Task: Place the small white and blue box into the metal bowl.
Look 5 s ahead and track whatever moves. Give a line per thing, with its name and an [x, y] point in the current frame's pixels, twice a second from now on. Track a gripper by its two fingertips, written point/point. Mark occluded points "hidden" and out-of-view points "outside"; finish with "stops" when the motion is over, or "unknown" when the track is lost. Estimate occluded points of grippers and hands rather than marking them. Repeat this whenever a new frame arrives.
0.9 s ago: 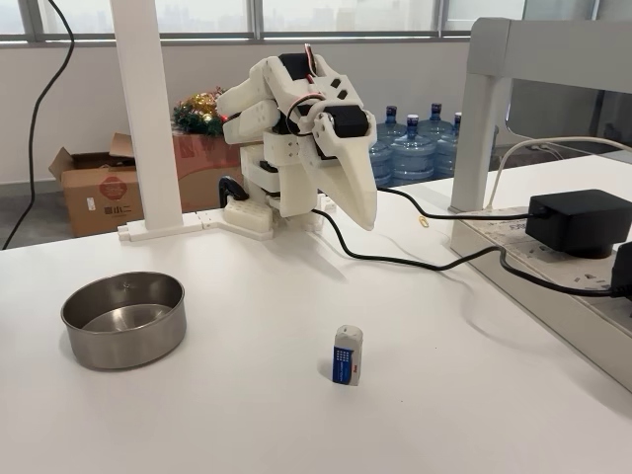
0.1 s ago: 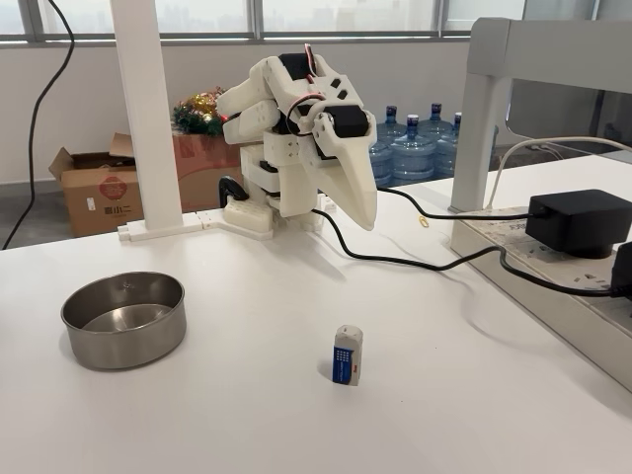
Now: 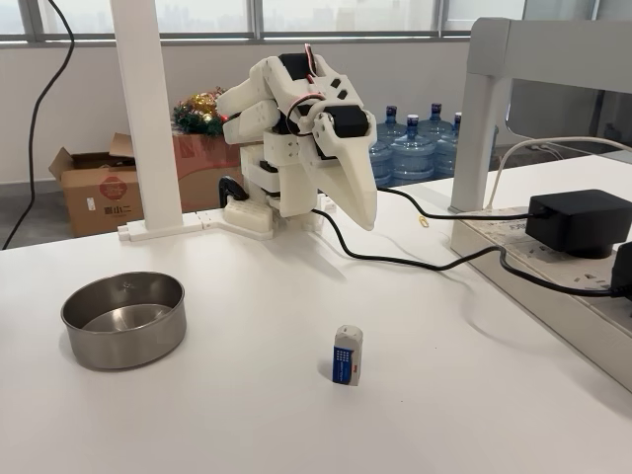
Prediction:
gripper: [371, 230]/[372, 230] [371, 230]/[372, 230] [371, 230]/[372, 230] [371, 230]/[372, 230] [371, 230]/[372, 230] [368, 231]/[369, 230] [391, 215]/[391, 215] [360, 213]/[360, 213] [342, 269]/[342, 269] [342, 312]/[310, 316] [359, 330]/[324, 336]

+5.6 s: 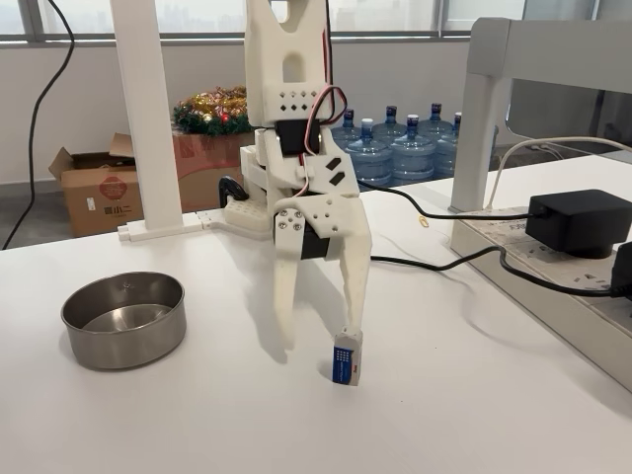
small white and blue box: [348, 355] [348, 355] [348, 355] [344, 350] [314, 330] [247, 311] [172, 294] [137, 299] [129, 319] [124, 331] [124, 331]
gripper: [357, 336]/[304, 345] [374, 352]/[319, 363] [381, 371]/[324, 383] [367, 376]/[345, 379] [342, 372]/[329, 373] [216, 283]/[204, 283] [125, 266]/[116, 264] [128, 242]/[97, 237] [306, 118]/[305, 116] [459, 177]/[459, 176] [374, 227]/[375, 227]

